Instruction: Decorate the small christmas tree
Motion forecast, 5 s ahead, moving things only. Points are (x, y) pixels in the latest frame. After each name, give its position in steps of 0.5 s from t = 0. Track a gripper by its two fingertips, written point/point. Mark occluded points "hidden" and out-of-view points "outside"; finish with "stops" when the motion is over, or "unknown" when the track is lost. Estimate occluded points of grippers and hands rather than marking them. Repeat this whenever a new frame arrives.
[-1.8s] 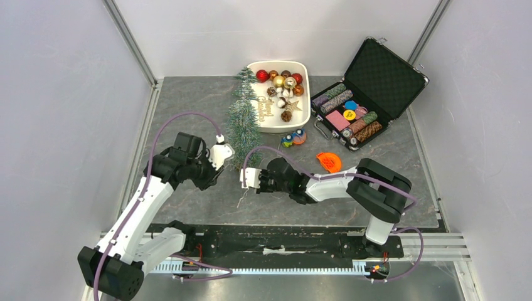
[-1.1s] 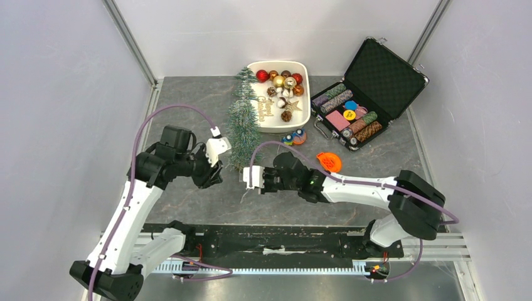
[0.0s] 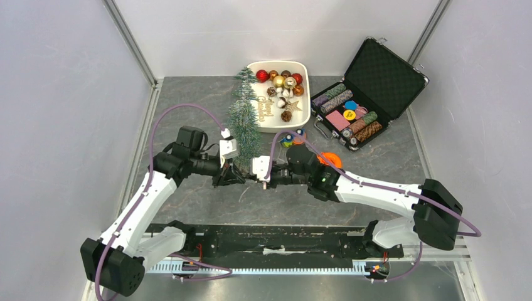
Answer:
thin wire string lights: (245, 174) (244, 173) (227, 171) (220, 169) (227, 171) (233, 171) (240, 168) (243, 147) (241, 114) (231, 90) (224, 88)
robot's left gripper: (245, 179)/(245, 180) (237, 178)/(237, 178) (202, 163)/(202, 163) (160, 147)/(160, 147) (161, 147)/(161, 147) (163, 148)/(163, 148) (169, 152)/(169, 152) (169, 147)/(169, 147) (160, 123)/(160, 123) (156, 97)/(156, 97) (158, 74)/(158, 74)
robot's right gripper: (243, 178)/(243, 178) (242, 174)/(242, 173) (246, 186)/(246, 161) (254, 175)/(258, 150) (274, 179)/(282, 159) (271, 186)/(278, 175) (291, 160)/(291, 160) (304, 128)/(304, 128) (291, 27)/(291, 27) outside outside

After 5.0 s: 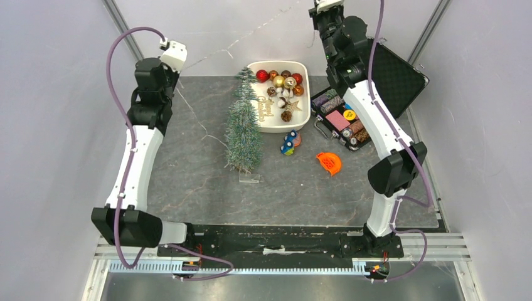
thin wire string lights: (224, 88) (242, 93) (290, 107) (323, 118) (331, 114) (337, 114) (339, 129) (334, 130) (322, 134) (308, 137) (294, 140)
robot's left gripper: (160, 74)/(160, 74) (191, 84)/(191, 84) (222, 92)/(229, 98) (222, 97)/(234, 106) (200, 85)/(216, 95) (177, 84)/(196, 93) (198, 96)/(216, 111) (291, 104)/(302, 134) (357, 90)/(370, 123) (355, 72)/(369, 93) (361, 84)/(361, 84)
robot's right gripper: outside (330, 33)/(330, 33) (387, 47)/(387, 47) (443, 56)/(443, 56) (459, 31)/(459, 31) (447, 19)/(447, 19) (436, 59)/(437, 58) (413, 40)/(413, 39) (377, 55)/(377, 55) (364, 68)/(364, 68) (363, 73)/(363, 72)

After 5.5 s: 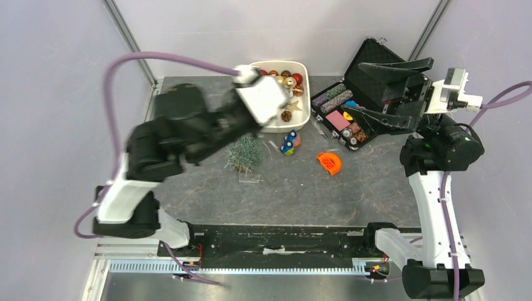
thin wire string lights: (274, 143) (192, 125) (198, 131) (219, 132) (225, 105) (246, 118) (250, 121) (250, 122) (256, 125) (263, 129) (266, 136)
robot's left gripper: (288, 93)/(288, 93) (105, 55)/(105, 55) (154, 63)/(154, 63) (148, 55)/(148, 55) (193, 17)/(193, 17) (266, 42)/(266, 42) (266, 43)/(266, 43) (268, 44)/(268, 44) (269, 46)/(269, 46) (280, 71)/(283, 74) (270, 78)/(279, 101)
robot's right gripper: (345, 101)/(360, 63) (324, 82)/(338, 56) (275, 82)/(292, 62) (277, 84)/(296, 64) (288, 47)/(310, 28) (271, 55)/(284, 41) (272, 69)/(285, 60) (267, 74)/(280, 63) (271, 71)/(271, 71) (330, 79)/(330, 79) (350, 81)/(350, 81)

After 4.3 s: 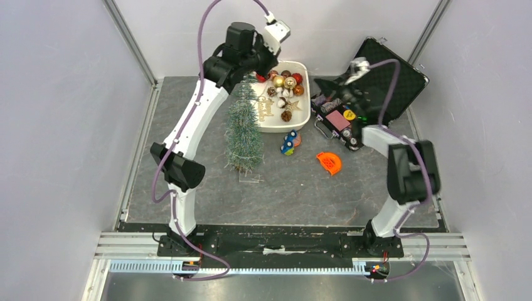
thin wire string lights: (261, 126) (265, 134) (266, 136) (252, 144) (245, 145) (243, 142) (241, 138) stops
robot's left gripper: (276, 62)/(276, 62) (275, 76)/(284, 95) (259, 81)/(269, 107) (247, 97)/(258, 122) (239, 108)/(239, 108) (223, 98)/(223, 98) (212, 81)/(212, 81) (216, 80)/(216, 80) (232, 85)/(232, 85) (220, 82)/(220, 82) (217, 86)/(217, 86)
robot's right gripper: (315, 79)/(315, 79) (346, 80)/(346, 80) (337, 79)/(337, 79) (237, 81)/(237, 81) (235, 82)/(236, 82) (210, 63)/(210, 62) (214, 52)/(215, 52) (209, 49)/(209, 49) (233, 52)/(235, 48) (247, 45)/(262, 26) (253, 52)/(273, 27)

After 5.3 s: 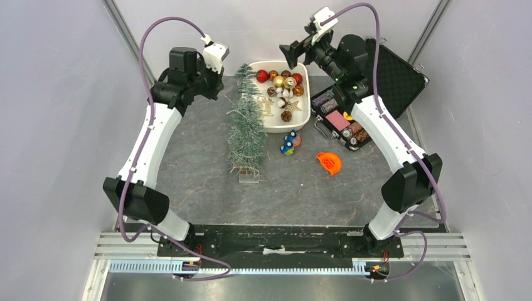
robot's left gripper: (223, 86)/(223, 86) (235, 87)/(235, 87) (241, 92)/(241, 92) (242, 93)/(242, 93) (243, 93)/(243, 93) (243, 95)/(245, 96) (224, 87)/(235, 95) (216, 94)/(227, 102) (220, 108)/(228, 120) (243, 138)/(248, 154) (239, 138)/(239, 138)
robot's right gripper: (280, 46)/(303, 28) (272, 94)/(285, 73) (260, 101)/(269, 82) (250, 97)/(258, 79) (253, 97)/(258, 85) (268, 94)/(268, 93) (282, 106)/(282, 105) (279, 109)/(279, 109) (260, 123)/(260, 123) (248, 125)/(248, 125) (248, 124)/(248, 123)

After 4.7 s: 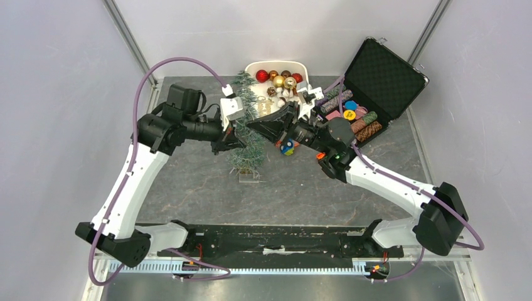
robot's left gripper: (247, 145)/(247, 145) (220, 121)/(220, 121) (199, 104)/(199, 104) (217, 116)/(217, 116) (224, 118)/(226, 121) (211, 118)/(224, 132) (204, 128)/(217, 141) (203, 146)/(217, 157) (202, 152)/(216, 161) stops
robot's right gripper: (247, 123)/(247, 122) (246, 130)/(251, 120) (249, 137)/(259, 121) (252, 142)/(262, 124) (252, 144)/(263, 124) (253, 148)/(266, 125) (260, 147)/(275, 126) (299, 151)/(320, 139) (295, 151)/(315, 140) (292, 138)/(311, 129) (280, 90)/(292, 87)

